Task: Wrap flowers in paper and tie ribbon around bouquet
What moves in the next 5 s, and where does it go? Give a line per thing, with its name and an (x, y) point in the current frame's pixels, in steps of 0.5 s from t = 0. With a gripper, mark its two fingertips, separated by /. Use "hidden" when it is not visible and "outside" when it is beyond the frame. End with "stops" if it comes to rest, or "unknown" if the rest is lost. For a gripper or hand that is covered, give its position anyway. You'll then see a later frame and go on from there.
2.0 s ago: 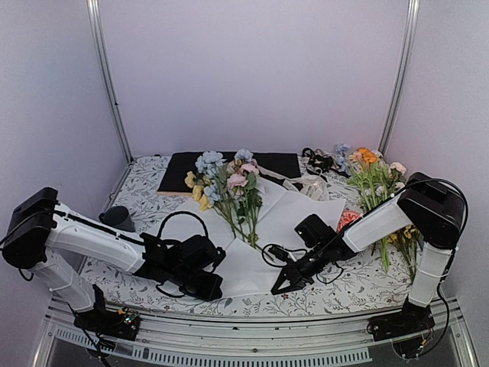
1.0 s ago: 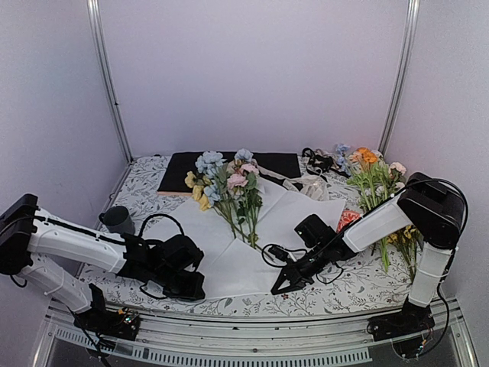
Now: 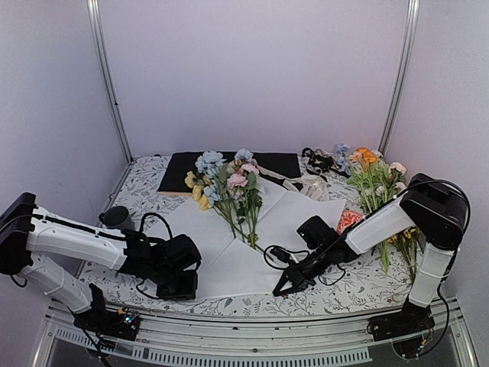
white wrapping paper: (241, 238) (231, 242) stops
robot's left gripper: (190, 299)/(191, 299) (174, 299)/(174, 299) (159, 300)/(159, 300) (149, 287)/(150, 287) (233, 267)/(233, 267) (246, 271)/(247, 271) (249, 271)/(249, 271) stops
robot's right gripper: (276, 293)/(276, 293) (276, 294)/(276, 294) (276, 295)/(276, 295) (276, 295)/(276, 295) (277, 294)/(277, 294) (285, 273)/(286, 274) (321, 245)/(336, 254) (313, 250)/(330, 263) (299, 264)/(310, 272) (286, 271)/(299, 278) (279, 282)/(292, 287)

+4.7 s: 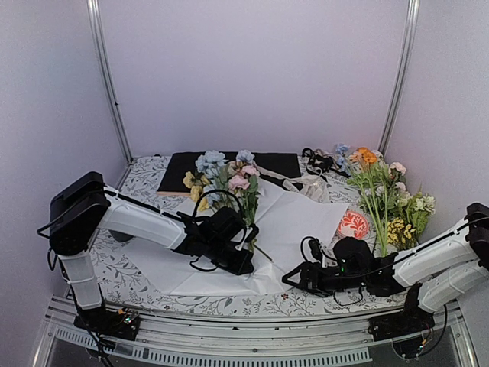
white wrapping paper: (230, 241) (230, 241) (226, 238) (214, 234) (210, 236) (224, 236) (219, 235) (210, 235) (197, 233) (192, 230) (193, 229)
blue, pink and yellow bouquet: (226, 192) (226, 192) (226, 192) (226, 191) (224, 191) (226, 190) (226, 190) (225, 190) (218, 187) stops
robot's left gripper: (251, 269)/(251, 269) (251, 269)/(251, 269) (251, 268)/(251, 268) (253, 265)/(253, 265) (253, 265)/(253, 265) (253, 265)/(253, 265) (253, 265)/(253, 265) (253, 265)/(253, 265) (245, 261)/(248, 262) (229, 260)/(235, 261) (224, 259)/(230, 260)
robot's right gripper: (282, 280)/(297, 286) (283, 282)/(291, 285) (285, 279)/(285, 279) (259, 270)/(259, 270) (259, 277)/(270, 273) (270, 276)/(286, 276) (278, 273)/(278, 273) (259, 273)/(259, 272) (248, 274)/(248, 274) (234, 275)/(234, 275) (237, 275)/(237, 275)

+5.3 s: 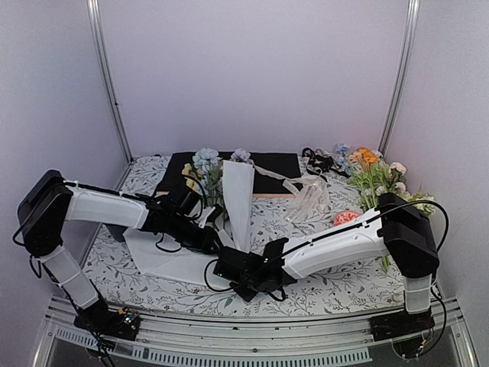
white wrapping paper: (195, 230) (197, 230) (216, 224) (223, 222) (218, 221) (215, 222) (213, 223) (214, 225) (215, 228) (218, 233) (219, 235)
blue, pink and yellow bouquet: (217, 186) (218, 186) (230, 184) stops
robot's left gripper: (219, 251)/(225, 252) (199, 256)/(206, 257) (211, 254)/(217, 254) (215, 252)/(220, 253) (212, 251)/(219, 252) (178, 210)/(188, 209) (186, 220)/(198, 217) (205, 227)/(212, 224) (208, 231)/(208, 231) (207, 241)/(207, 241) (208, 239)/(209, 239)
robot's right gripper: (247, 279)/(247, 279) (250, 280)/(250, 279) (260, 276)/(260, 276) (243, 273)/(243, 273) (243, 278)/(243, 277) (243, 278)/(244, 278) (244, 278)/(244, 277) (244, 278)/(244, 277) (245, 279)/(246, 276) (251, 286)/(259, 265) (235, 271)/(244, 253)

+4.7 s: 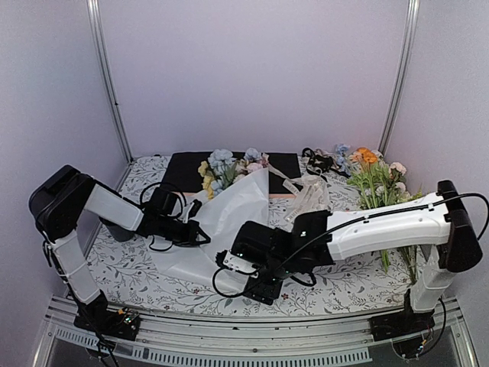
white wrapping paper: (219, 235) (219, 235) (219, 235) (219, 235) (219, 235) (220, 235) (228, 239) stops
robot's left gripper: (208, 240)/(208, 240) (208, 239)/(208, 239) (208, 239)/(208, 239) (208, 239)/(208, 239) (208, 239)/(208, 239) (208, 239)/(209, 239) (219, 246)/(219, 246) (211, 245)/(211, 245) stops
robot's right gripper: (250, 295)/(259, 268) (236, 256)/(238, 254) (235, 282)/(235, 282) (262, 278)/(267, 275) (252, 231)/(266, 241) (259, 238)/(262, 241) (277, 239)/(284, 243) (254, 226)/(255, 226) (267, 197)/(267, 197) (266, 186)/(266, 186) (258, 255)/(259, 255)

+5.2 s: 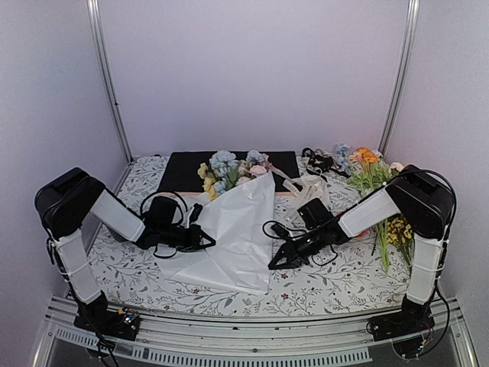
white wrapping paper: (228, 239) (228, 239) (228, 239) (228, 238) (223, 236) (219, 235) (219, 235) (218, 235) (216, 235) stops
blue, pink and yellow bouquet: (234, 189) (234, 189) (234, 189) (233, 188) (227, 187) (219, 187) stops
robot's left gripper: (213, 243)/(213, 243) (213, 243)/(213, 243) (213, 243)/(213, 243) (213, 243)/(213, 243) (213, 242)/(213, 242) (213, 242)/(213, 242) (213, 242)/(213, 242) (213, 242)/(213, 242) (207, 240)/(212, 239) (155, 248)/(172, 241) (140, 258)/(152, 244)
robot's right gripper: (271, 267)/(272, 267) (245, 267)/(245, 267) (253, 293)/(254, 293) (261, 258)/(261, 258) (275, 246)/(275, 246) (255, 221)/(255, 221) (269, 216)/(269, 216) (239, 219)/(239, 219) (231, 257)/(231, 257) stops

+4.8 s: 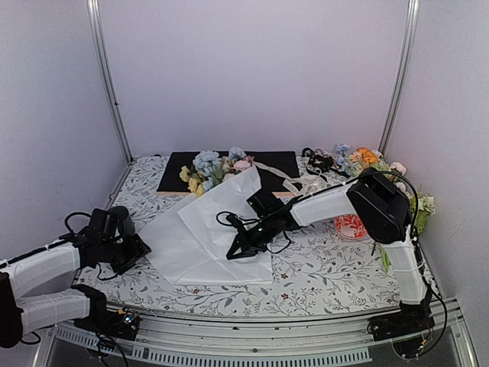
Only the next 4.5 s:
white wrapping paper: (214, 235) (214, 235) (218, 229) (225, 227) (232, 225) (237, 224) (240, 224) (243, 224) stops
blue, pink and yellow bouquet: (219, 187) (219, 187) (219, 187) (219, 187) (219, 187) (221, 186) (224, 185) (228, 184) stops
robot's left gripper: (135, 263)/(151, 250) (151, 253)/(155, 247) (165, 220)/(165, 220) (219, 191)/(219, 191) (235, 207)/(235, 206) (234, 220)/(234, 220) (256, 201)/(257, 201) (265, 226)/(265, 226) stops
robot's right gripper: (230, 257)/(231, 257) (230, 257)/(231, 257) (230, 257)/(230, 257) (229, 258)/(230, 258) (236, 258)/(236, 258) (257, 245)/(258, 245) (261, 262)/(261, 262) (260, 262)/(261, 262) (276, 247)/(278, 248) (250, 224)/(262, 230)

